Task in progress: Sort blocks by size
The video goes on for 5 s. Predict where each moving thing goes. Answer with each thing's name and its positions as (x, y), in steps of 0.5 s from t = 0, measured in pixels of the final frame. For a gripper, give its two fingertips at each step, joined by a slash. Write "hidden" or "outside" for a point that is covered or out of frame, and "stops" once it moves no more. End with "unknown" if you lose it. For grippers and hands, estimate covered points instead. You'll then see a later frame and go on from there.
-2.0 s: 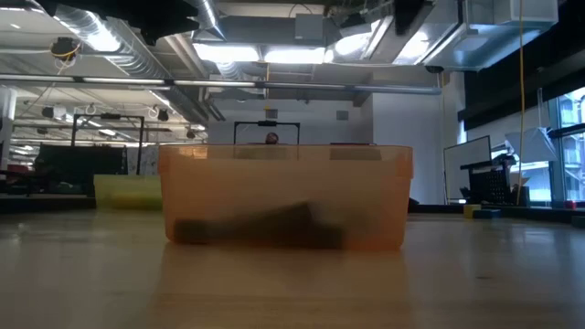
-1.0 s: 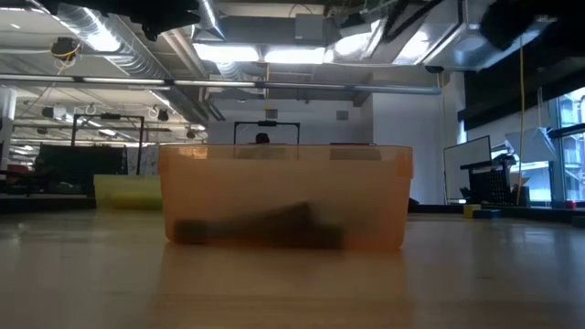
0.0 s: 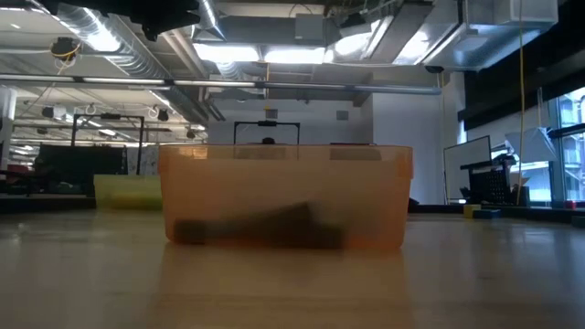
yellow block: hidden hidden hidden (583, 113) (474, 107) (364, 101) (255, 95) (192, 111) (179, 123) (174, 126) (175, 129)
robot's left gripper: (199, 19)/(198, 8) (199, 19)/(198, 9) (199, 19)/(198, 9) (199, 19)/(198, 9) (199, 19)/(198, 9) (199, 18)/(198, 9) (199, 19)/(198, 9) (199, 18)/(198, 8) (200, 9)/outside (200, 6)/outside (204, 10)/(203, 0)
robot's right gripper: outside outside outside outside (406, 85)/(407, 87) (322, 87)/(329, 91) (257, 94)/(265, 98) (199, 113)/(209, 117) (182, 127)/(192, 130) (172, 125)/(181, 129) (179, 136)/(188, 140)

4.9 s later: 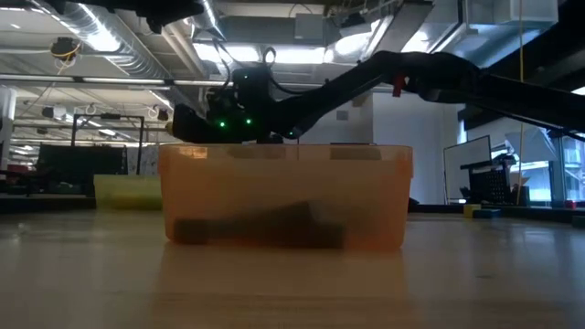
robot's left gripper: (203, 8)/outside (204, 11)/(203, 1) (204, 11)/(203, 1) (203, 17)/(203, 8) (203, 20)/(202, 11) (203, 22)/(202, 13) (203, 22)/(203, 13) (210, 34)/(210, 25) stops
robot's right gripper: (179, 132)/(189, 136) (176, 145)/(185, 149) (179, 156)/(192, 160) (172, 144)/(188, 151) (188, 95)/(201, 101) (254, 50)/(264, 58) (343, 53)/(351, 58) (412, 79)/(415, 84) (554, 82)/(548, 88) outside outside

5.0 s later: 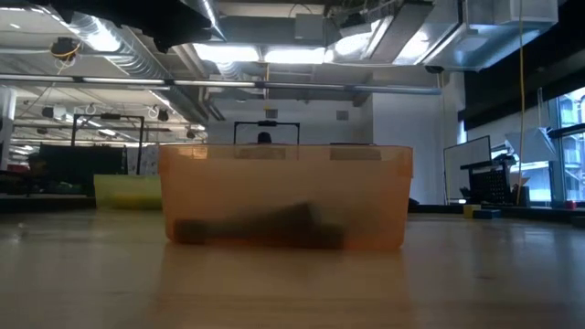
plain wooden block: hidden hidden hidden hidden hidden (438, 69) (376, 59) (307, 40) (275, 25) (265, 20) (264, 20)
robot's left gripper: (210, 36)/(210, 27) (210, 36)/(210, 27) (210, 36)/(210, 26) (210, 35)/(210, 27) (211, 30)/(211, 21) (211, 29)/(210, 22) (212, 22)/(209, 15) (232, 42)/(227, 39) (252, 39)/(247, 36) (255, 19)/(249, 14) (254, 23)/(248, 19)
robot's right gripper: outside outside outside outside outside (545, 54)/(546, 71) (369, 50)/(371, 61) (306, 31)/(307, 39) (277, 17)/(279, 26) (266, 25)/(269, 33) (263, 19)/(266, 27)

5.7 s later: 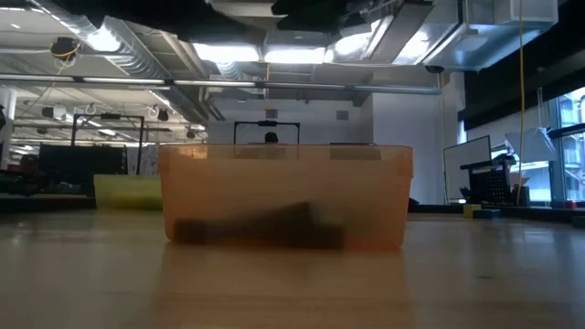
plain wooden block: (263, 20) (217, 66) (189, 93) hidden hidden hidden hidden hidden hidden hidden hidden
robot's left gripper: (248, 33)/(247, 31) (208, 57)/(211, 57) (177, 99)/(182, 100) (166, 140)/(172, 142) (161, 153)/(167, 154) (160, 151)/(171, 154) (193, 122)/(202, 121) (214, 113)/(218, 111) (220, 108)/(222, 107) stops
robot's right gripper: (274, 13)/(279, 27) (278, 15)/(285, 31) (278, 15)/(285, 31) (278, 15)/(285, 30) (278, 15)/(285, 30) (278, 15)/(285, 31) (278, 15)/(285, 31) (278, 14)/(285, 30) (283, 15)/(290, 33) (334, 3)/(336, 29) (411, 37)/(414, 68)

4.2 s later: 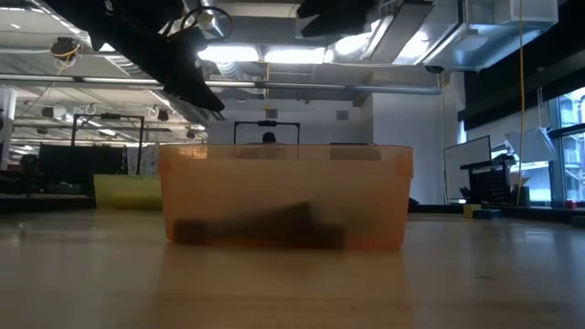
robot's right gripper: (300, 15)/(304, 34) (364, 14)/(365, 44) (442, 43)/(448, 77) outside outside outside outside outside outside outside (538, 40)/(537, 51)

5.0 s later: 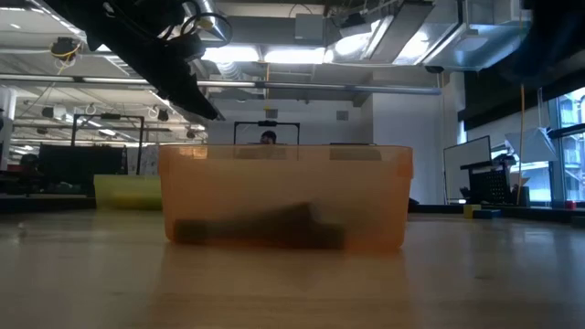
blue block: (535, 51) (420, 41) (341, 33) (286, 27) (236, 20) (226, 18) (227, 18) (226, 27) (215, 59) (198, 88) hidden
robot's left gripper: (213, 117)/(214, 117) (216, 113)/(217, 113) (234, 87)/(230, 82) (246, 40)/(235, 30) (247, 20)/(235, 9) (246, 13)/(232, 1) (244, 10)/(235, 3) (243, 9)/(235, 2) (219, 65)/(221, 66) (186, 103)/(192, 105) (175, 149)/(181, 151)
robot's right gripper: (538, 40)/(537, 51) (408, 43)/(412, 50) (343, 19)/(350, 23) (280, 32)/(288, 34) (257, 5)/(265, 10) (240, 2)/(249, 7) (241, 2)/(250, 7) outside/(255, 7) outside (292, 33)/(307, 36) (292, 33)/(308, 36)

